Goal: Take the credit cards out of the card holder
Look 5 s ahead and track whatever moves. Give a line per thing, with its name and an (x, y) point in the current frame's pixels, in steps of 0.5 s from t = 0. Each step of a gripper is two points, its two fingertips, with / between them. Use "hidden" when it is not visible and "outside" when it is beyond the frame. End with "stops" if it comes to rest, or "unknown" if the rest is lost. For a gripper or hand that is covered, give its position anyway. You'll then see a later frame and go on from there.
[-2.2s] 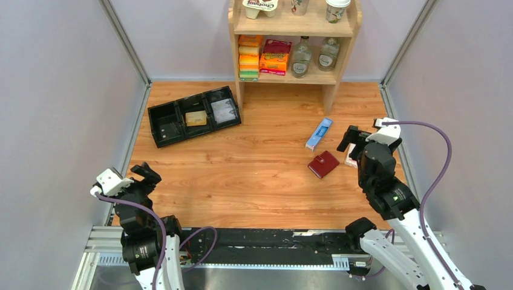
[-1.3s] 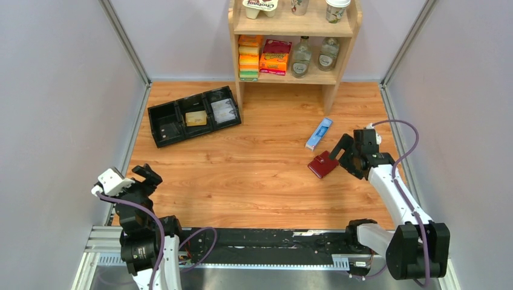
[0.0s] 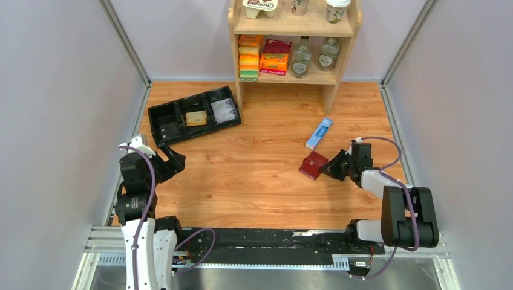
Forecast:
red card holder: (313, 165) (296, 167) (280, 170) (263, 172) stops
robot's left gripper: (167, 166)/(184, 156) (174, 168)/(191, 159) (181, 157)/(201, 151) (223, 170)/(242, 170) (249, 164)/(261, 166) (257, 168)/(266, 170) (258, 170)/(261, 171) (255, 170)/(255, 170) (244, 168)/(244, 168) (235, 167)/(250, 167) (241, 166)/(254, 166)
robot's right gripper: (319, 169)/(319, 169) (279, 171)/(279, 171) (270, 172)/(270, 172) (268, 170)/(274, 172) (270, 171)/(271, 171) stops

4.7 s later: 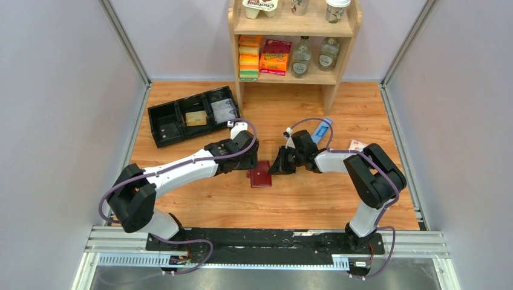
robot's left gripper: (238, 163)/(254, 162) (241, 169)/(249, 169) (239, 176)/(239, 176) (238, 181)/(238, 181) (237, 182)/(237, 182) (235, 184)/(235, 184) (233, 184)/(233, 184) (250, 161)/(250, 161) (252, 161)/(252, 161) (228, 188)/(228, 188) (226, 189)/(226, 189)
robot's right gripper: (270, 171)/(270, 171) (270, 171)/(270, 171) (265, 167)/(277, 169) (252, 173)/(273, 166) (252, 181)/(272, 171) (261, 166)/(282, 160) (268, 167)/(287, 163) (265, 165)/(286, 162) (271, 158)/(289, 157) (261, 165)/(275, 164) (248, 174)/(259, 171)

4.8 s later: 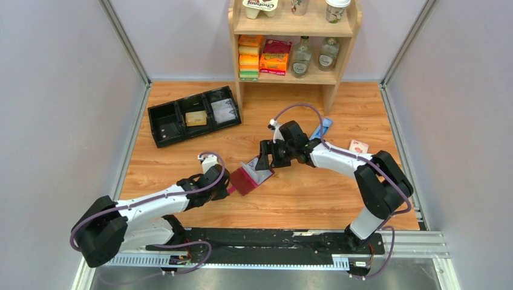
robot's left gripper: (225, 190)/(225, 190) (225, 188)/(225, 188) (217, 183)/(223, 181) (227, 166)/(234, 163) (244, 164)/(250, 161) (238, 182)/(242, 180) (234, 184)/(238, 183) (235, 184)/(236, 184) (235, 184)/(235, 184) (228, 178)/(233, 176) (240, 162)/(250, 159)
robot's right gripper: (256, 169)/(269, 167) (239, 184)/(247, 181) (237, 190)/(245, 187) (239, 177)/(244, 175) (261, 165)/(267, 164) (261, 168)/(269, 167) (259, 171)/(267, 169) (258, 172)/(265, 171) (255, 172)/(260, 171) (261, 173)/(263, 173) (262, 174)/(264, 174)

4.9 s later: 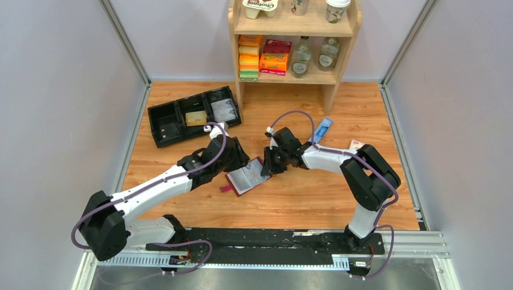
robot's left gripper: (239, 161)/(249, 158) (239, 177)/(248, 173) (244, 175)/(251, 171) (244, 176)/(247, 173) (247, 170)/(248, 169) (248, 170)/(249, 169) (246, 172)/(246, 172) (243, 175)/(243, 175) stops
robot's right gripper: (262, 174)/(264, 174) (261, 174)/(263, 174) (260, 174)/(263, 174) (260, 174)/(262, 174) (260, 174)/(262, 174) (260, 175)/(262, 174) (261, 174)/(261, 174) (261, 174)/(262, 174) (252, 165)/(254, 165) (252, 169)/(254, 170) (255, 169)/(256, 169)

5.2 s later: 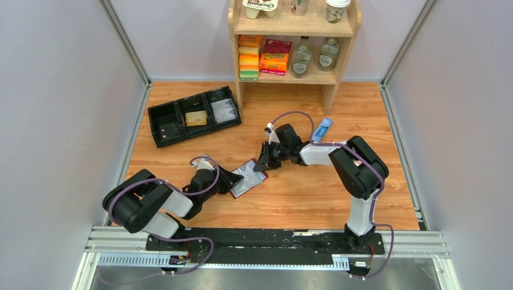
red card holder: (246, 178) (246, 178) (246, 178) (246, 178) (245, 179) (245, 179) (250, 175) (257, 170) stops
silver credit card: (252, 174) (252, 174) (252, 174) (252, 174) (251, 174) (251, 174) (255, 171) (262, 168) stops
robot's left gripper: (241, 178)/(242, 176) (244, 176)/(245, 174) (245, 174)/(245, 174) (248, 175)/(249, 174) (246, 177)/(246, 177) (246, 177)/(246, 177) (248, 177)/(248, 177) (258, 168)/(258, 168) (259, 171)/(259, 171) (258, 172)/(258, 172) (255, 174)/(256, 173)
robot's right gripper: (255, 169)/(256, 169) (255, 169)/(256, 169) (255, 169)/(256, 169) (255, 169)/(256, 169) (254, 168)/(255, 168) (254, 168)/(255, 168) (256, 167)/(259, 167) (260, 162)/(263, 162) stops

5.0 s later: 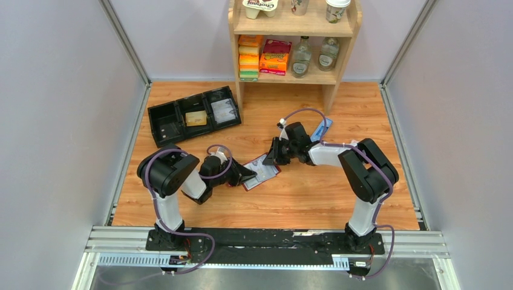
silver credit card: (263, 169) (263, 169) (260, 170) (260, 171) (260, 171) (260, 171) (260, 171) (257, 171) (247, 171) (238, 164) (237, 171)
robot's left gripper: (255, 174)/(256, 173) (256, 172)/(256, 172) (253, 173)/(253, 173) (251, 176)/(251, 176) (251, 175)/(251, 175) (252, 175)/(252, 175) (253, 174)/(254, 171) (252, 173)/(252, 173) (242, 178)/(242, 178) (234, 156)/(234, 156) (230, 166)/(230, 166)
robot's right gripper: (264, 162)/(266, 162) (264, 162)/(266, 163) (263, 163)/(264, 163) (263, 163)/(264, 163) (262, 164)/(264, 165) (262, 168)/(264, 168) (264, 168)/(265, 168) (263, 168)/(265, 168) (264, 168)/(266, 168) (266, 157)/(277, 155) (249, 162)/(257, 147)

